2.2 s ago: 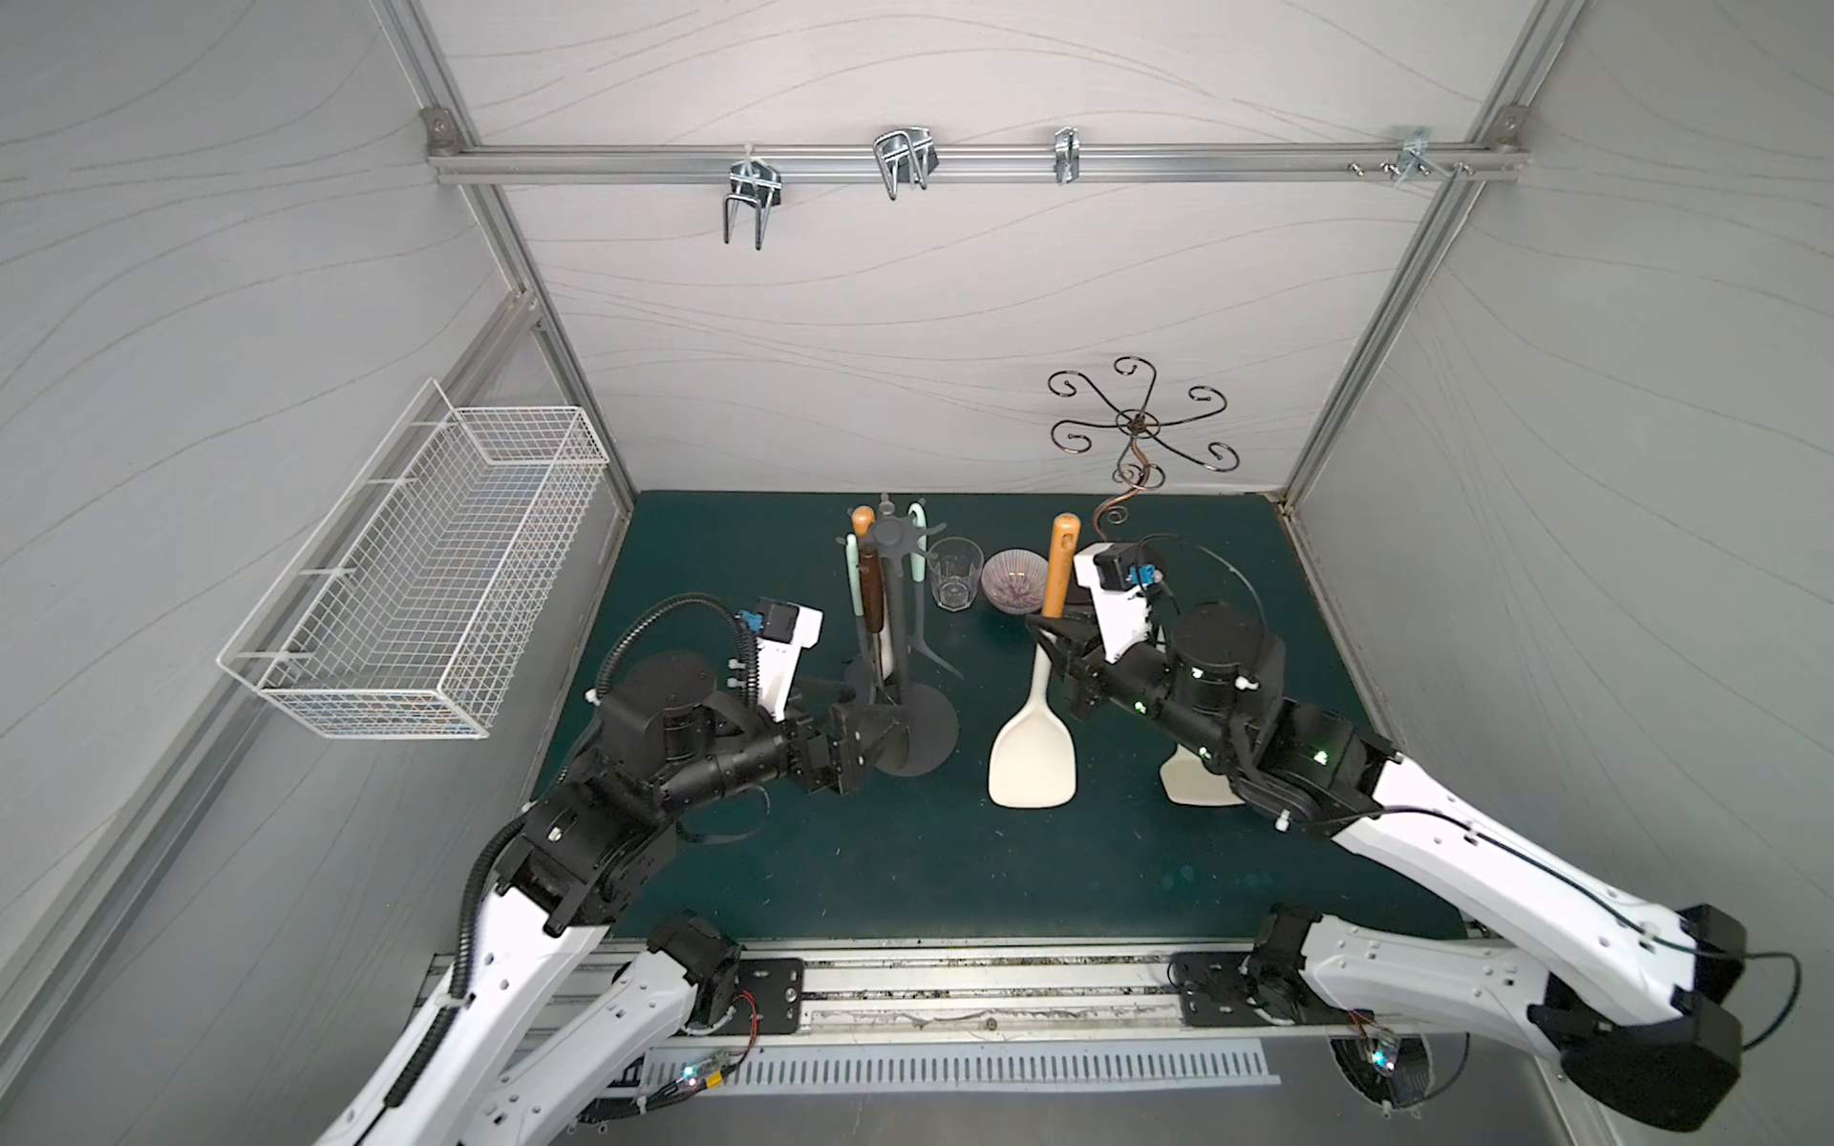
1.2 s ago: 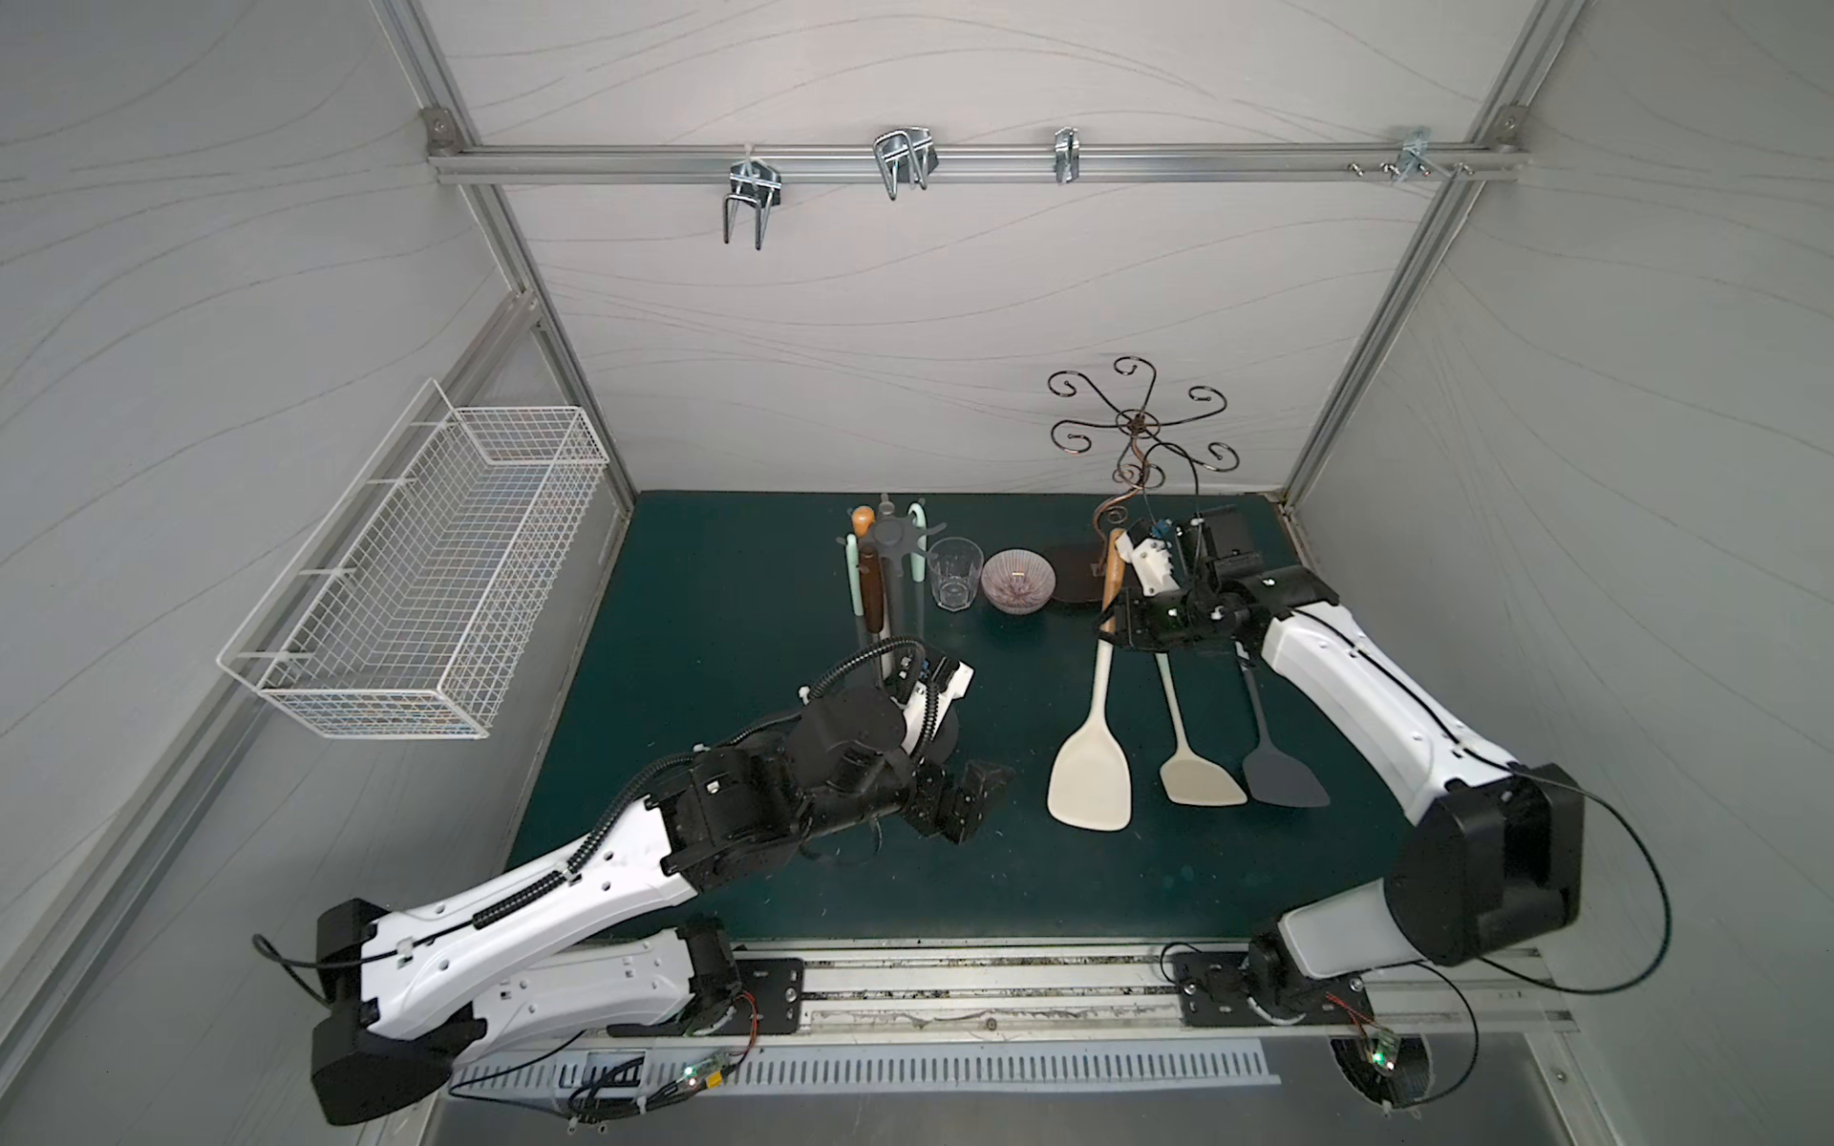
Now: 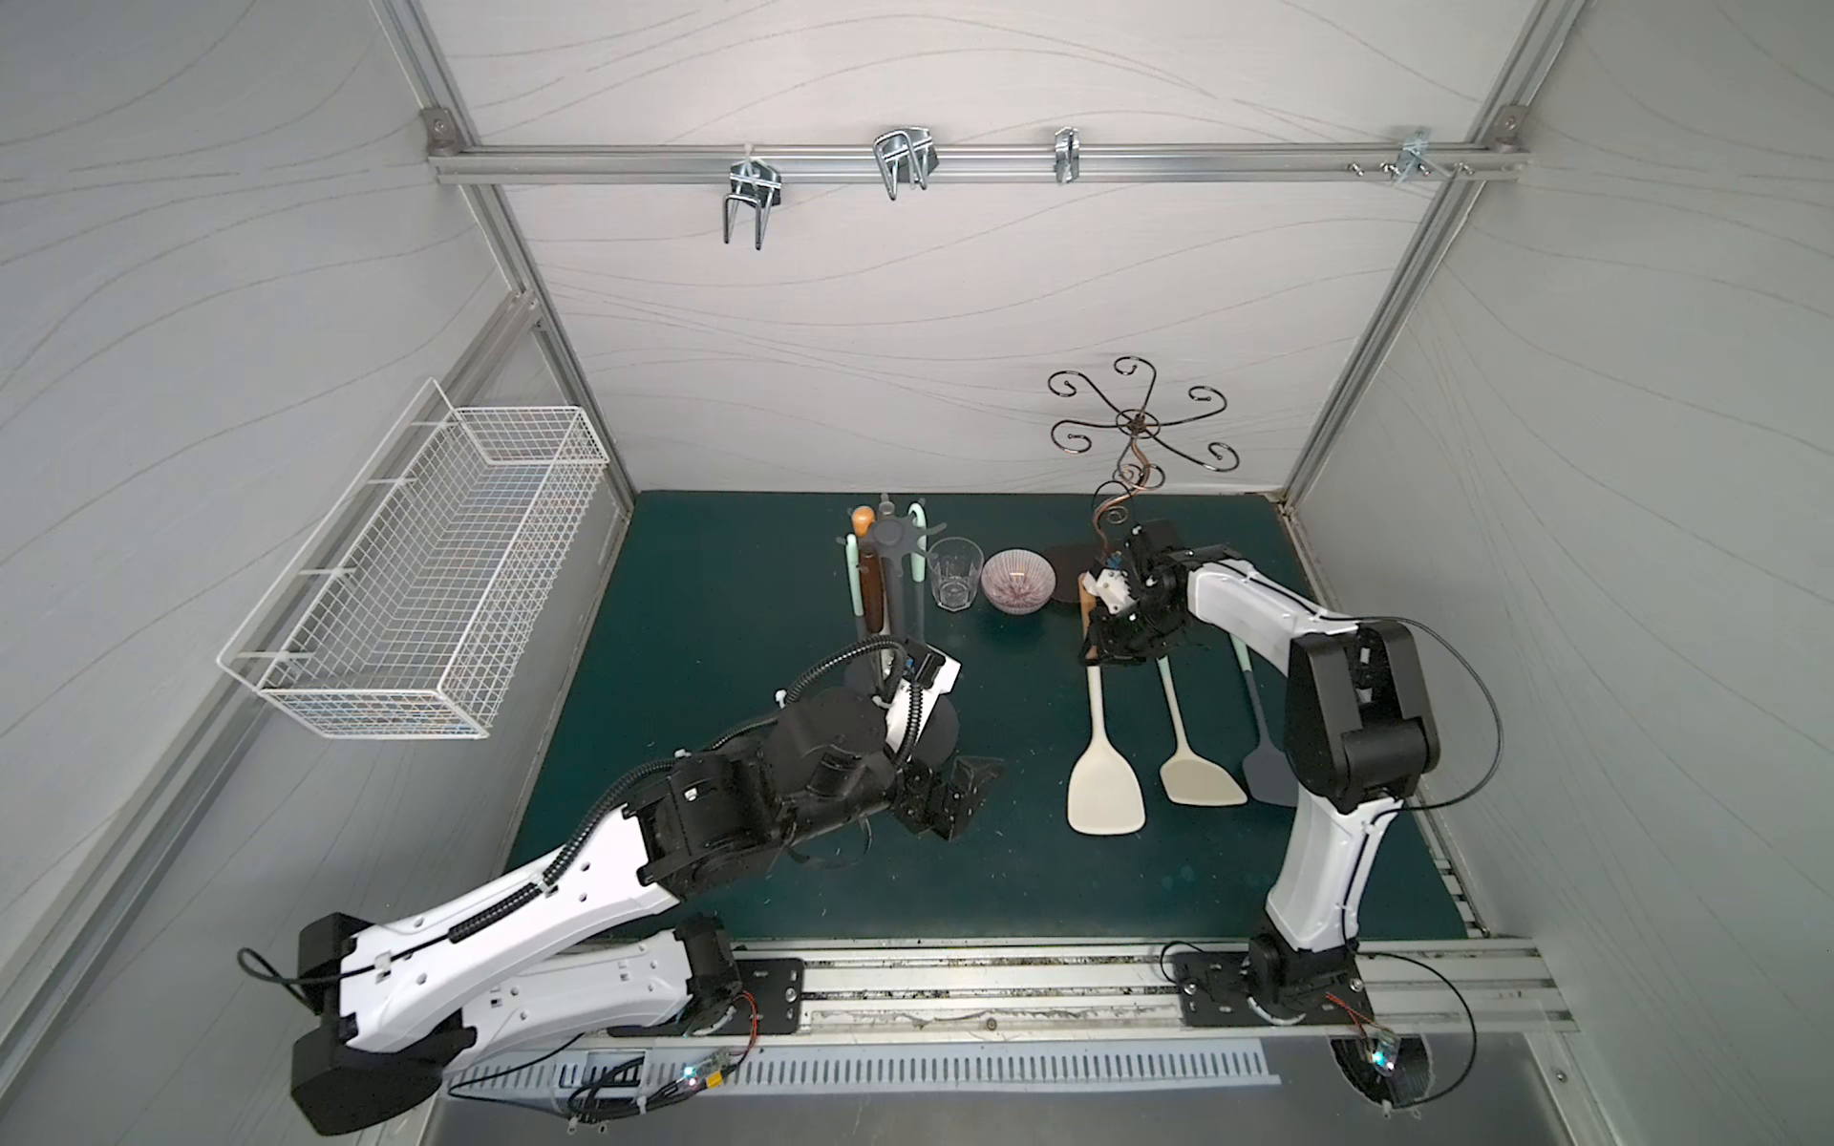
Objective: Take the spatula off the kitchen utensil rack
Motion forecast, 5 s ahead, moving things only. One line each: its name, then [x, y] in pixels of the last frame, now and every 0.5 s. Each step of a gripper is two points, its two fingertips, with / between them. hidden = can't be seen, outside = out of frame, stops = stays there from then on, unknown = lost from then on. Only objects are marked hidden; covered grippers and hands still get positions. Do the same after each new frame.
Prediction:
left gripper: [1003, 762]/[986, 796] [998, 759]/[980, 796] [993, 761]/[976, 796] [989, 758]/[973, 795] [986, 755]/[970, 792] [982, 752]/[967, 789] [949, 752]/[934, 789] [902, 749]/[889, 787] [879, 716]/[872, 756] [882, 675]/[882, 714] [892, 670]/[892, 708]
right gripper: [1086, 642]/[1089, 656] [1083, 647]/[1086, 661] [1084, 658]/[1086, 672] [1083, 665]/[1083, 679] [1077, 663]/[1077, 678] [1074, 653]/[1077, 678] [1065, 639]/[1069, 673] [1053, 642]/[1058, 677] [1044, 665]/[1056, 697] stops

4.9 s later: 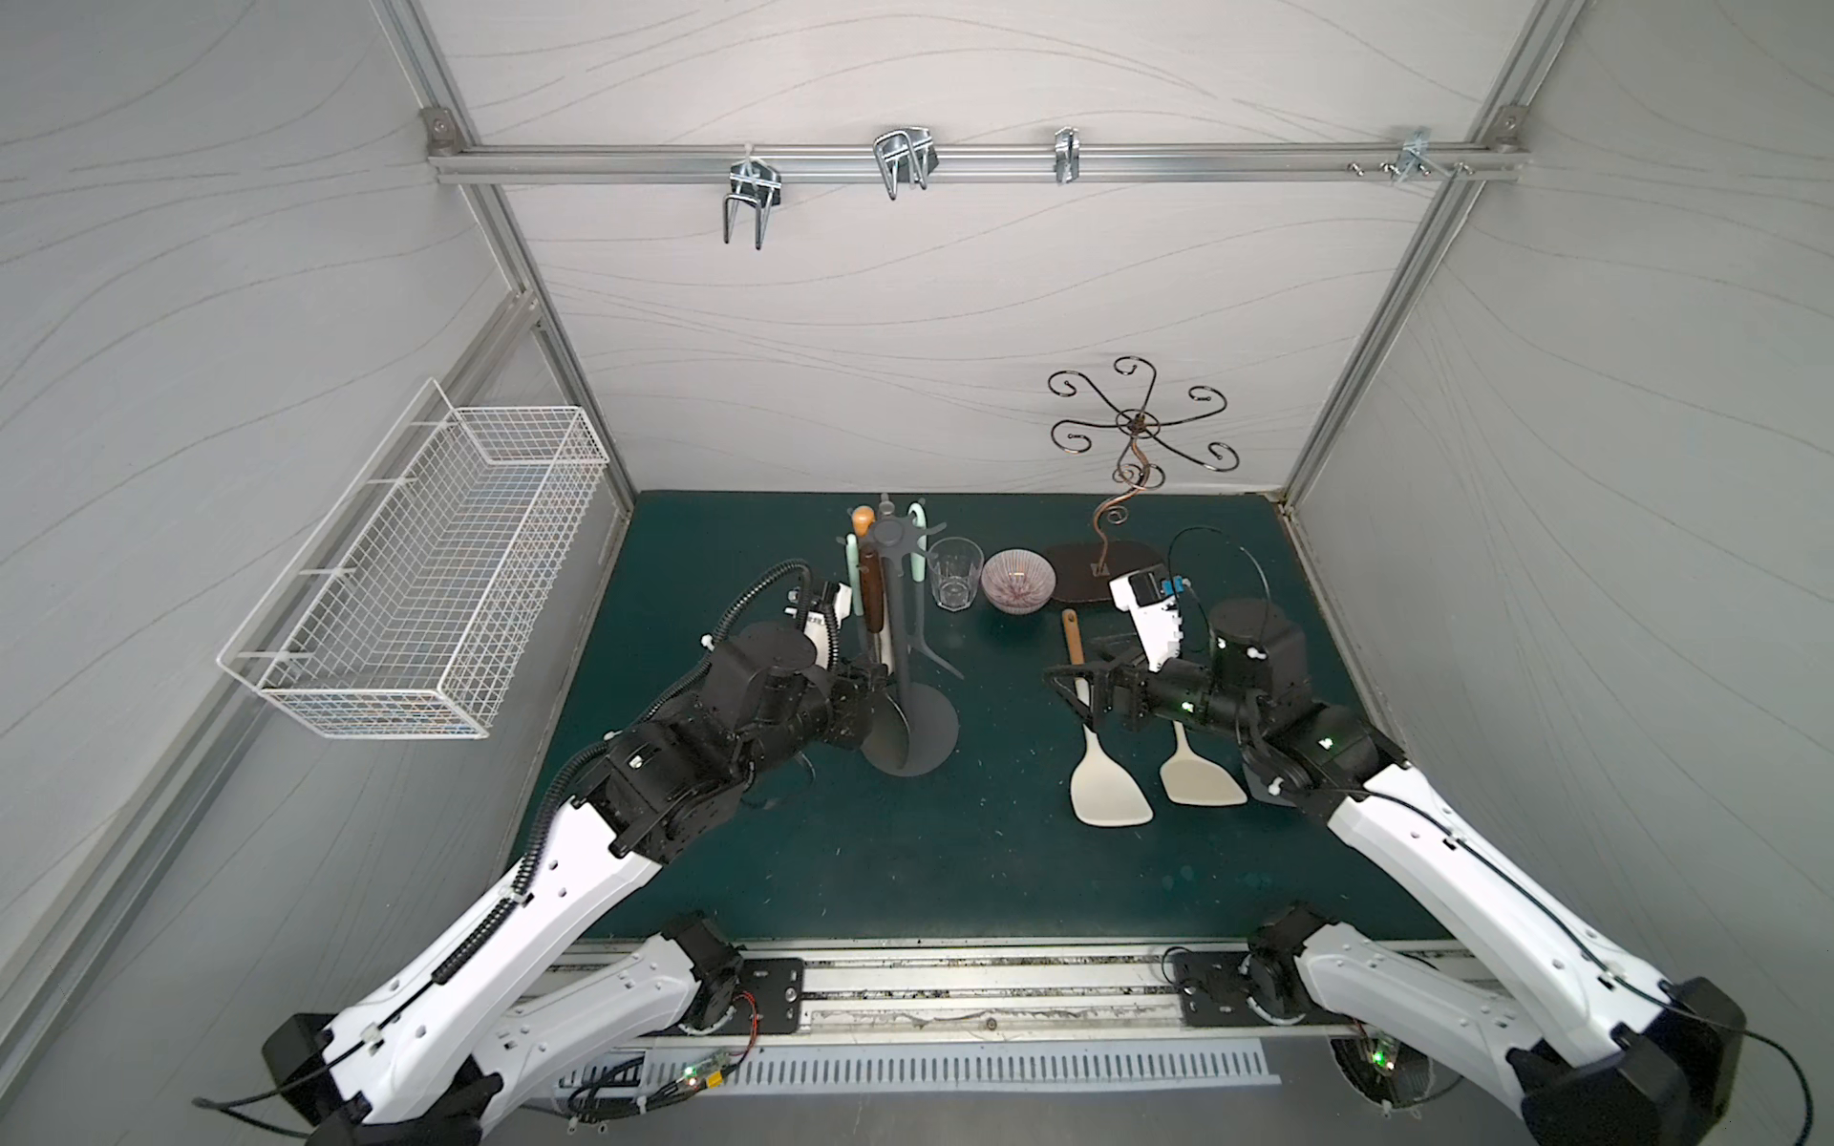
steel spatula with dark brown handle: [880, 668] [880, 668] [880, 668] [880, 668] [880, 668] [882, 669] [885, 670] [890, 682] [882, 692] [869, 700] [856, 708]
left gripper: [891, 673]/[891, 711] [894, 659]/[894, 696] [900, 647]/[900, 685] [893, 655]/[893, 692] [896, 649]/[898, 684] [897, 646]/[899, 673] [897, 645]/[897, 662] [895, 647]/[895, 664] [887, 647]/[887, 662] [876, 649]/[876, 663] [864, 650]/[864, 664]

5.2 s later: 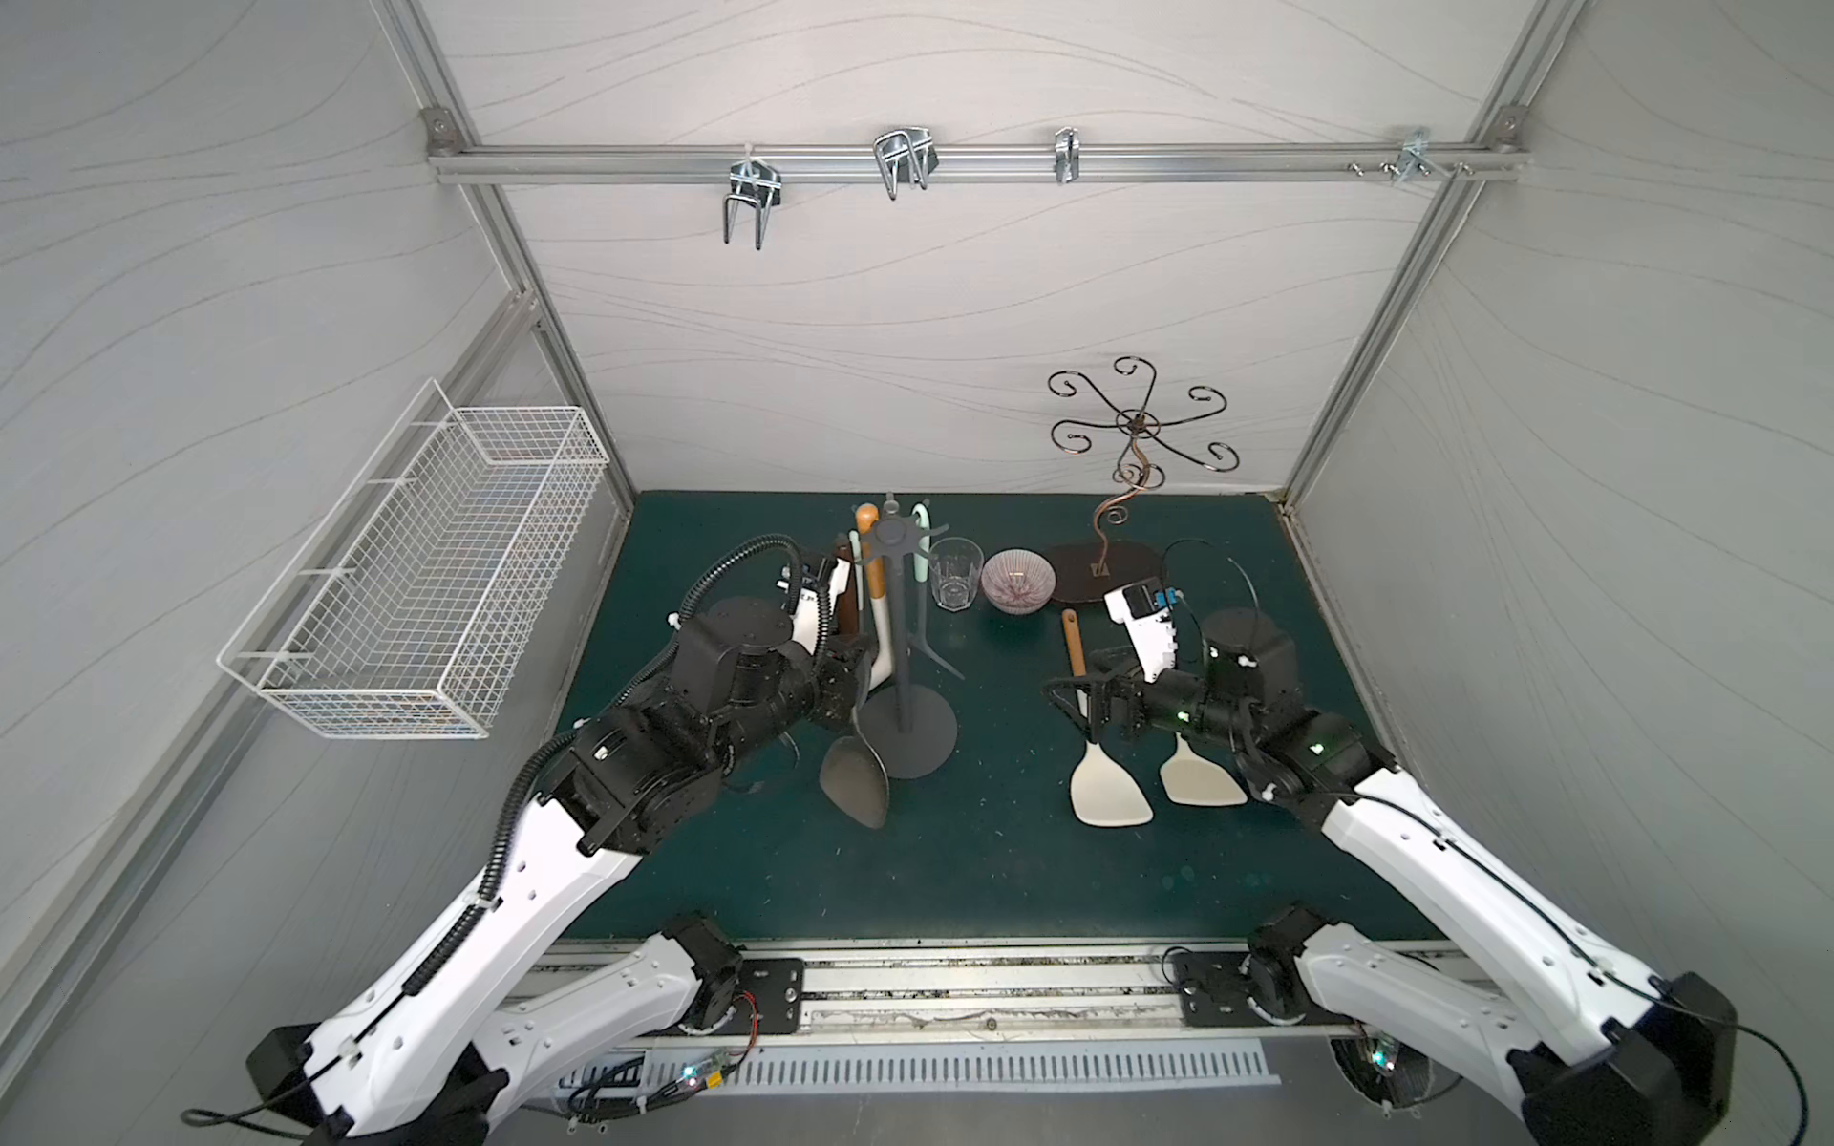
steel spatula with dark brown handle: [851, 711] [793, 732] [720, 743] [664, 758] [625, 766] [614, 774] stops
left gripper: [860, 650]/[860, 665] [801, 662]/[808, 672] [733, 662]/[744, 669] [676, 662]/[690, 665] [651, 653]/[666, 656] [646, 661]/[660, 664] [647, 671]/[661, 674] [639, 673]/[671, 676] [671, 618]/[693, 640] [714, 576]/[723, 618] [752, 615]/[761, 659]
right gripper: [1043, 685]/[1057, 719] [1043, 685]/[1057, 719] [1055, 689]/[1069, 726] [1064, 706]/[1078, 741] [1077, 736]/[1089, 770] [1074, 753]/[1088, 788] [1065, 754]/[1079, 788] [1065, 751]/[1080, 786] [1068, 742]/[1080, 776] [1061, 733]/[1073, 768] [1040, 736]/[1054, 771]

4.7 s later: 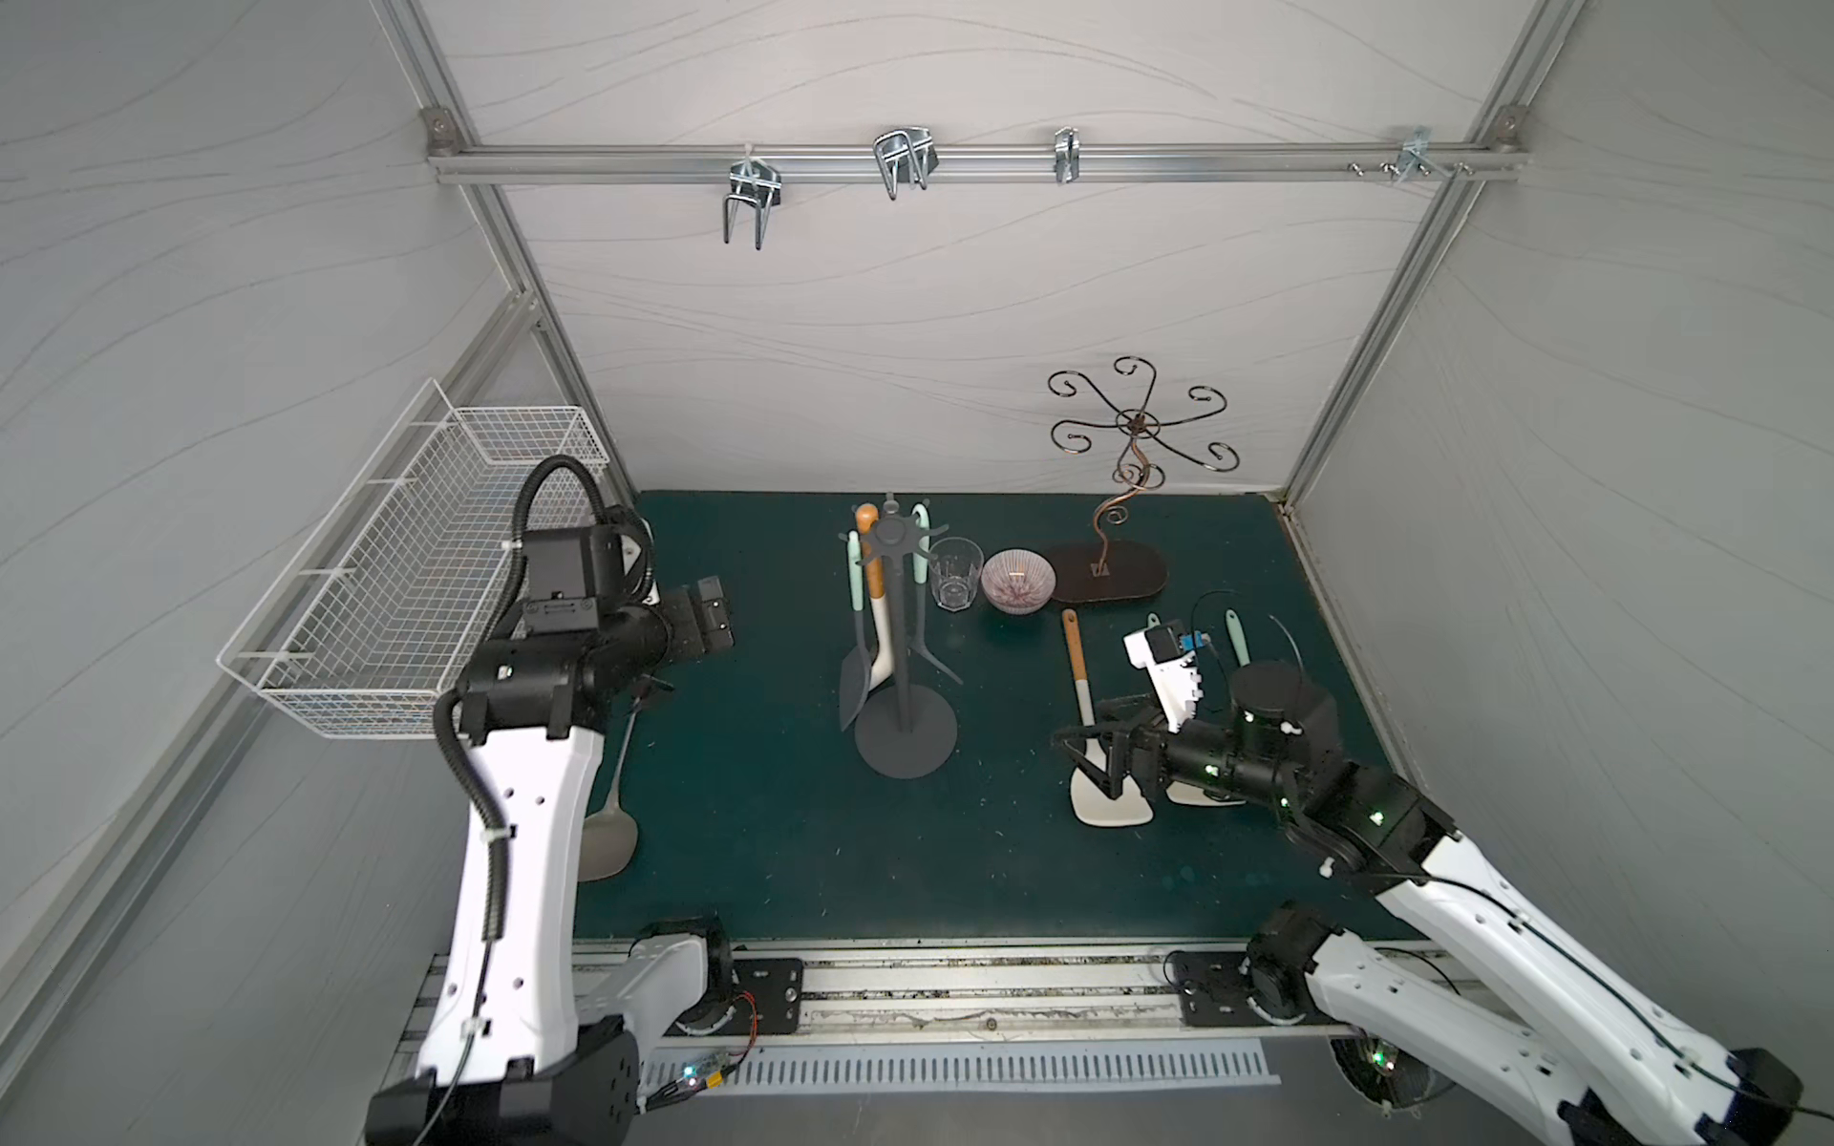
left gripper: [731, 587]/[739, 633] [771, 639]/[779, 682] [791, 642]/[797, 685] [794, 642]/[799, 685] [843, 650]/[843, 690] [854, 645]/[854, 685] [854, 590]/[851, 630] [865, 582]/[860, 619] stops
right gripper: [1049, 733]/[1063, 768] [1032, 739]/[1046, 774] [1026, 733]/[1043, 768] [1035, 705]/[1049, 739] [1057, 679]/[1072, 713] [1049, 690]/[1063, 725] stops

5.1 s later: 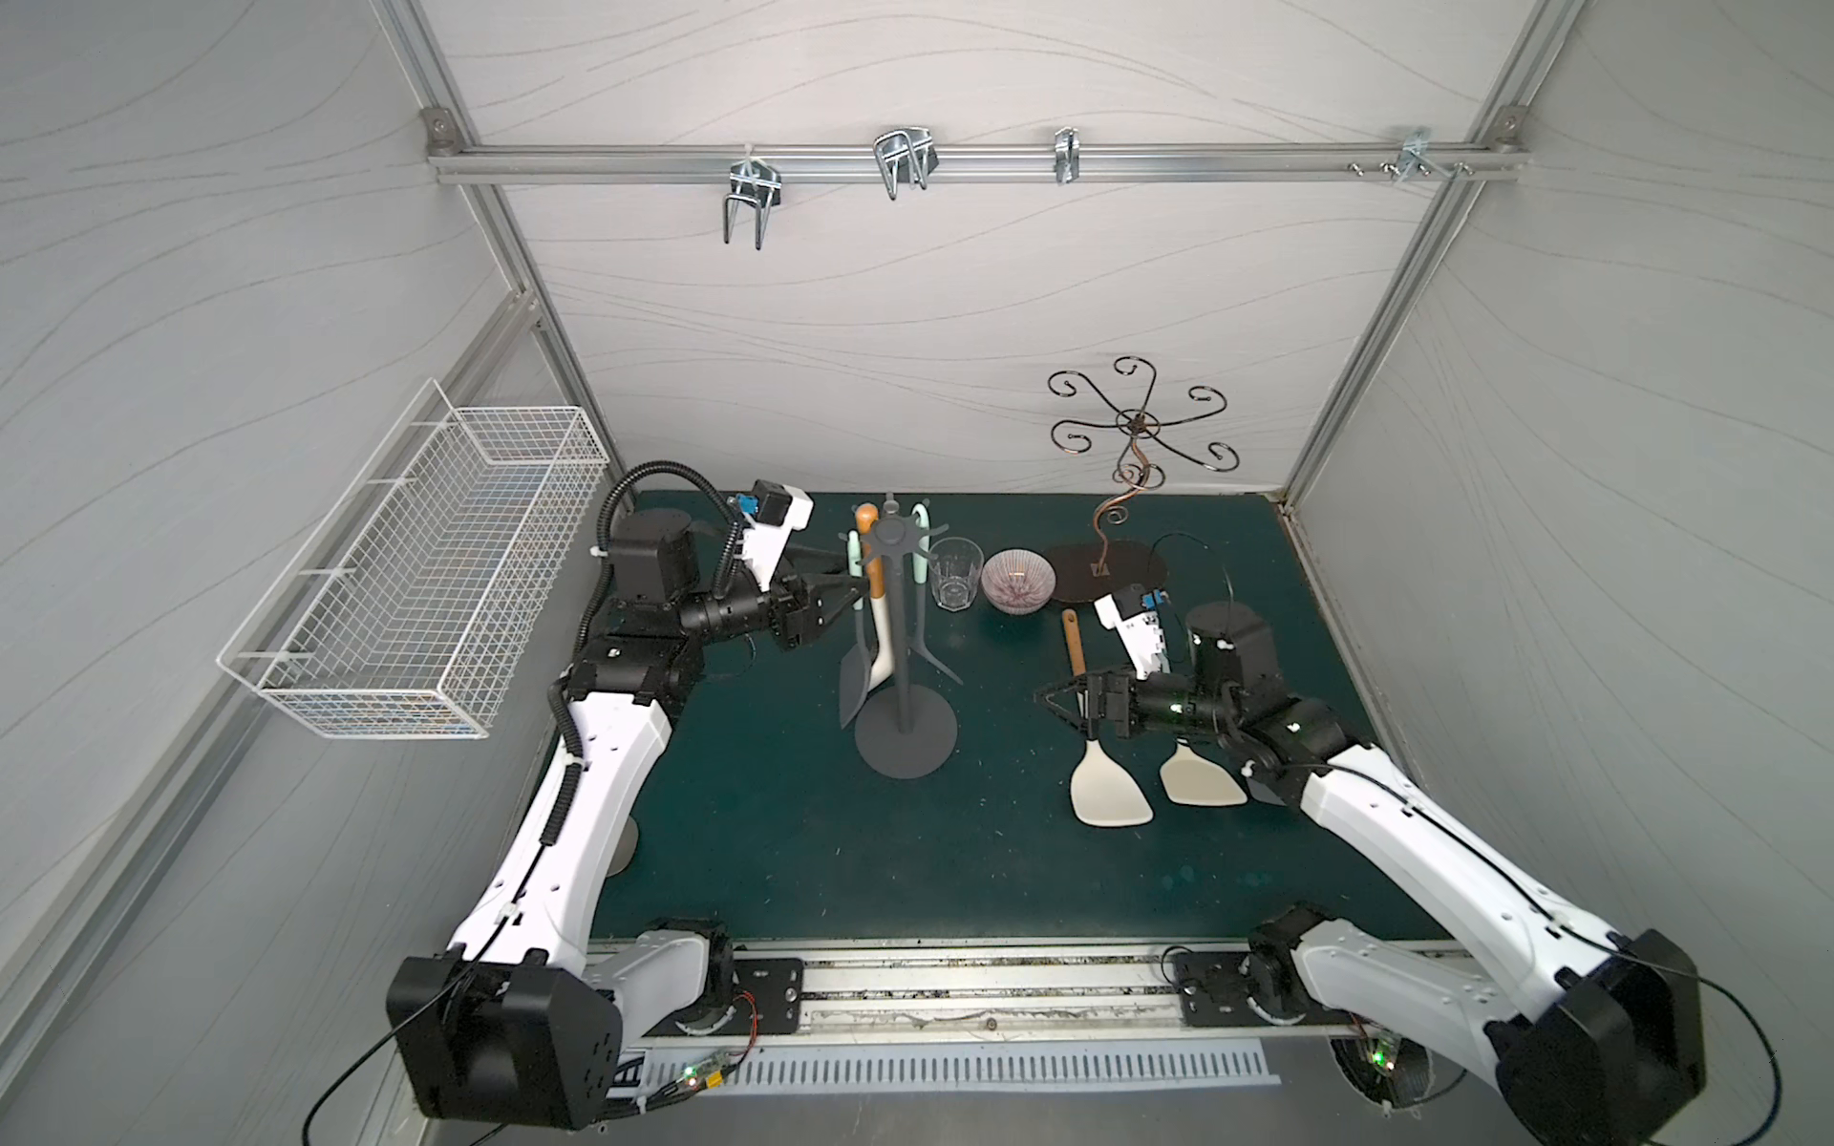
grey spatula with mint handle: [854, 645] [854, 645] [854, 645] [854, 648] [851, 661] [843, 675] [826, 681] [817, 682] [790, 692] [751, 717] [712, 742]
left gripper: [868, 576]/[863, 605] [868, 581]/[863, 605] [869, 588]/[864, 605] [870, 589]/[867, 601] [866, 593]/[863, 604] [857, 609]/[854, 621] [846, 610]/[843, 622] [837, 605]/[835, 616] [809, 614]/[809, 624] [767, 637]/[773, 644] [725, 660]/[736, 664]
right gripper: [1035, 690]/[1049, 725] [1035, 690]/[1049, 725] [1031, 690]/[1048, 725] [1029, 690]/[1046, 725] [1029, 690]/[1046, 725] [1029, 690]/[1046, 725] [1029, 690]/[1046, 725] [1029, 690]/[1046, 725] [1020, 693]/[1037, 727] [1008, 702]/[1027, 737] [997, 712]/[1017, 746]

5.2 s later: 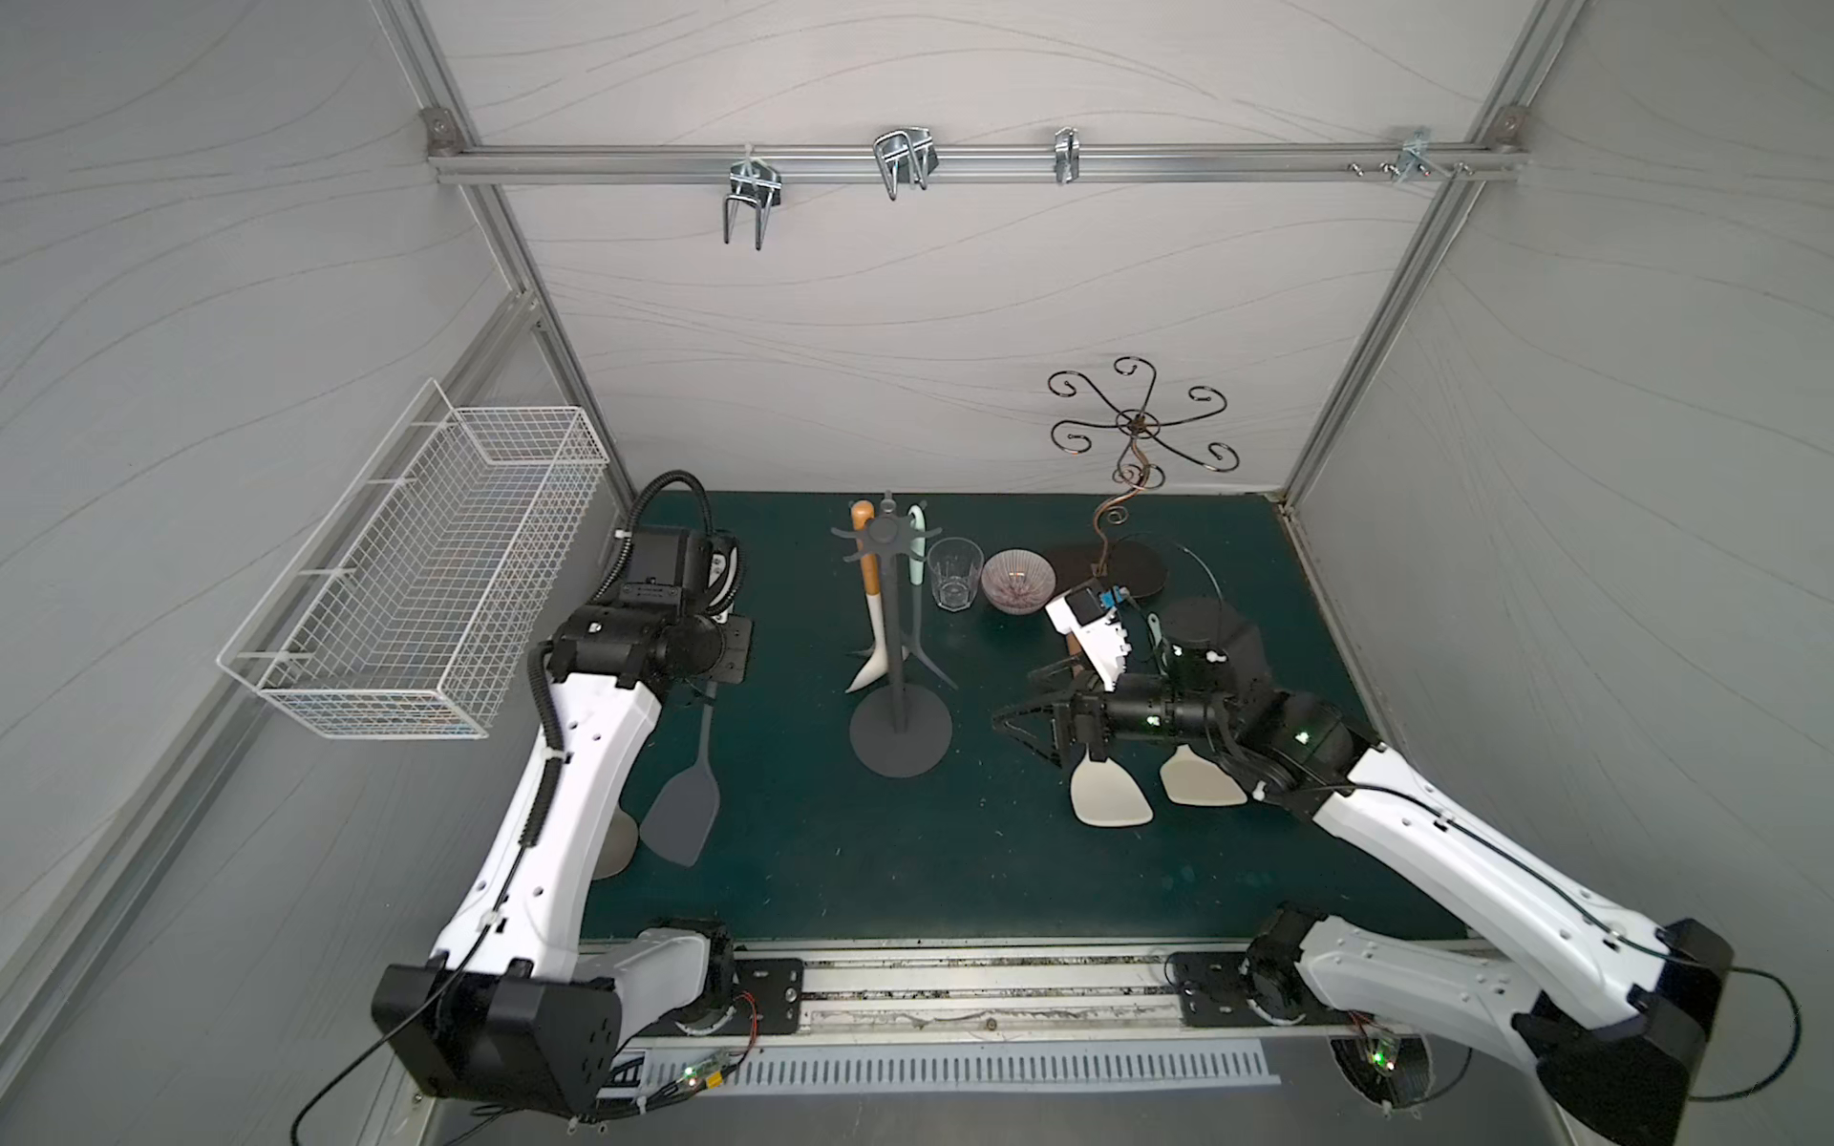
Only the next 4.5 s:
left gripper: [705, 670]/[719, 673] [710, 669]/[724, 672] [712, 670]/[727, 673] [707, 682]/[722, 685] [702, 684]/[725, 687] [696, 686]/[727, 689] [697, 673]/[732, 676] [705, 636]/[742, 639] [726, 598]/[742, 639] [739, 613]/[754, 656]

